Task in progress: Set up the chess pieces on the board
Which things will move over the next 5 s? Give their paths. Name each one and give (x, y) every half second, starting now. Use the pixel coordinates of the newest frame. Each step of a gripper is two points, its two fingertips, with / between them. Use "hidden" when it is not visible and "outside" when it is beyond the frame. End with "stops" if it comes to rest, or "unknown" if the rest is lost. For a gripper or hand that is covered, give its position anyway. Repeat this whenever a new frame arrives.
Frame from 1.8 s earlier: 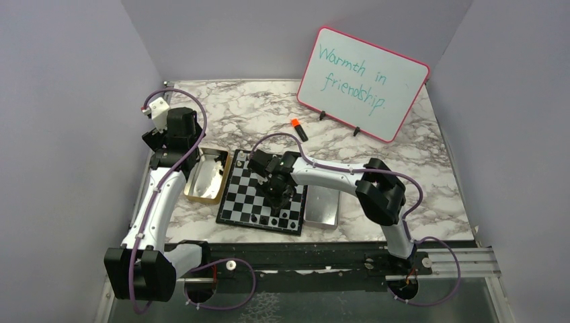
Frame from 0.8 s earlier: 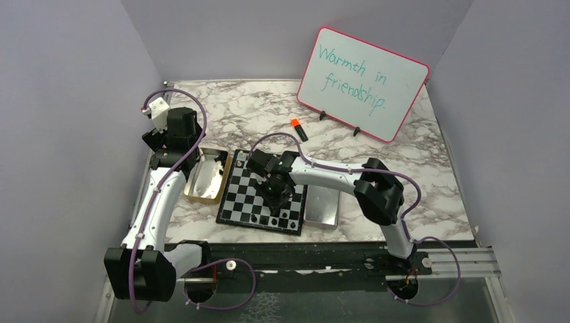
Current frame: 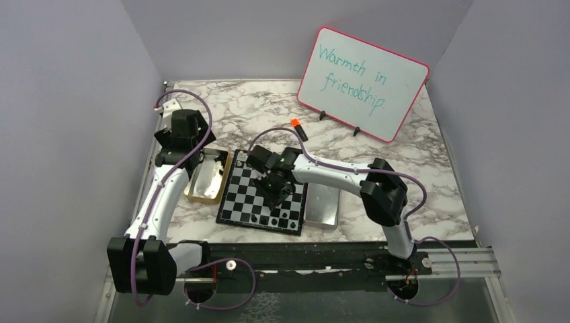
robot's left gripper: (179, 146)/(204, 133) (195, 149)/(211, 143) (207, 160)/(215, 156) (212, 169)/(219, 165) (218, 171)/(223, 168) (217, 170)/(218, 169) (210, 165)/(211, 165) (227, 158)/(229, 158) (263, 178)/(264, 178) (265, 200)/(267, 200) (267, 205)/(269, 206)
robot's right gripper: (271, 209)/(276, 205) (276, 192)/(283, 187) (285, 186)/(292, 181) (284, 184)/(291, 179) (282, 186)/(289, 180) (281, 186)/(288, 180) (281, 186)/(287, 180) (289, 192)/(296, 186) (305, 181)/(313, 176) stops

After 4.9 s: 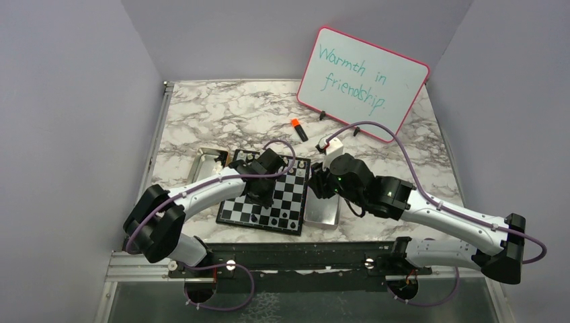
robot's left gripper: (266, 205)/(268, 205) (266, 208)/(268, 208) (266, 208)/(268, 208) (266, 209)/(268, 209) (264, 209)/(269, 210) (266, 192)/(275, 194) (222, 154)/(232, 152) (200, 154)/(221, 139) (211, 160)/(213, 154) stops

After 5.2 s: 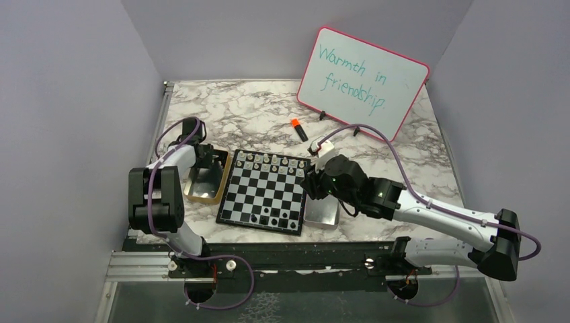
black chess piece: (218, 160) (218, 160) (218, 160) (215, 158) (210, 151) (204, 134) (231, 134) (250, 138) hidden hidden hidden
robot's left gripper: (211, 162)/(211, 155) (213, 163)/(214, 155) (215, 161)/(215, 157) (213, 163)/(212, 161) (203, 155)/(203, 154) (193, 132)/(194, 131) (227, 124)/(228, 124) (252, 135)/(253, 136) (259, 145)/(259, 146) (264, 153)/(265, 153) (270, 162)/(270, 162)
robot's right gripper: (301, 182)/(308, 177) (300, 182)/(307, 177) (300, 182)/(307, 177) (300, 182)/(308, 176) (300, 181)/(308, 176) (300, 180)/(308, 175) (283, 182)/(292, 176) (256, 161)/(267, 151) (253, 156)/(261, 149) (261, 160)/(263, 156) (267, 170)/(269, 165)

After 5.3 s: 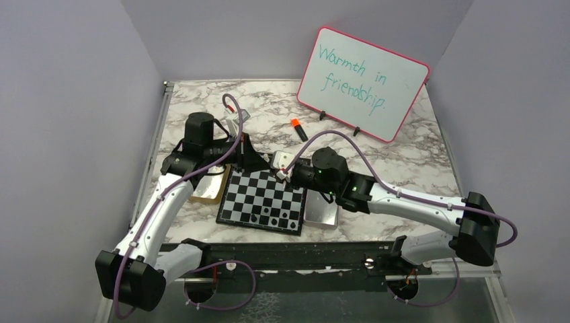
robot's left gripper: (271, 165)/(271, 166) (266, 163)/(267, 163) (252, 183)/(253, 183) (237, 195)/(238, 195) (228, 206)/(228, 205) (223, 209)/(224, 208) stops
robot's right gripper: (269, 172)/(270, 168) (280, 187)/(285, 173) (298, 188)/(306, 170) (301, 191)/(309, 173) (301, 195)/(308, 177) (300, 197)/(307, 179) (299, 199)/(306, 181) stops

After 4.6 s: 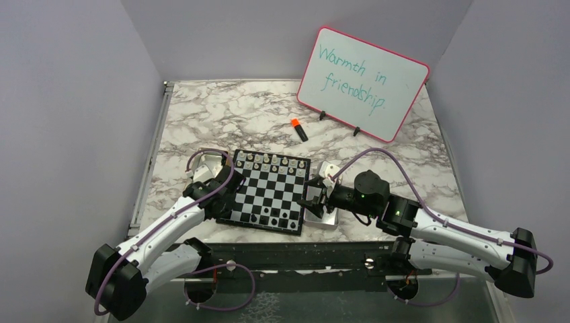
robot's left gripper: (222, 209)/(226, 207) (222, 209)/(225, 206) (211, 171)/(221, 165) (200, 147)/(208, 144) (213, 154)/(219, 153) (218, 156)/(223, 155) (219, 159)/(224, 158) stops

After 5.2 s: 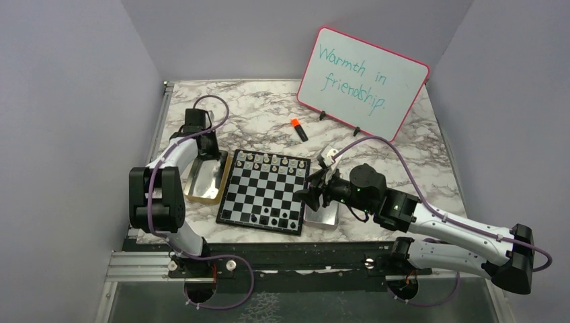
robot's left gripper: (218, 157)/(219, 157) (223, 151)/(224, 151) (254, 161)/(254, 161) (274, 178)/(275, 179) (280, 187)/(280, 187) (281, 189)/(282, 189) (281, 191)/(282, 191) (282, 191)/(282, 191) (282, 190)/(283, 190) (272, 158)/(278, 159) (273, 154)/(279, 155)
robot's right gripper: (295, 192)/(305, 178) (292, 184)/(302, 170) (286, 187)/(289, 168) (284, 189)/(282, 174) (282, 185)/(281, 175) (281, 184)/(280, 176) (281, 188)/(280, 181) (281, 190)/(279, 182) (281, 188)/(280, 183) (279, 175)/(281, 170) (275, 166)/(278, 163)

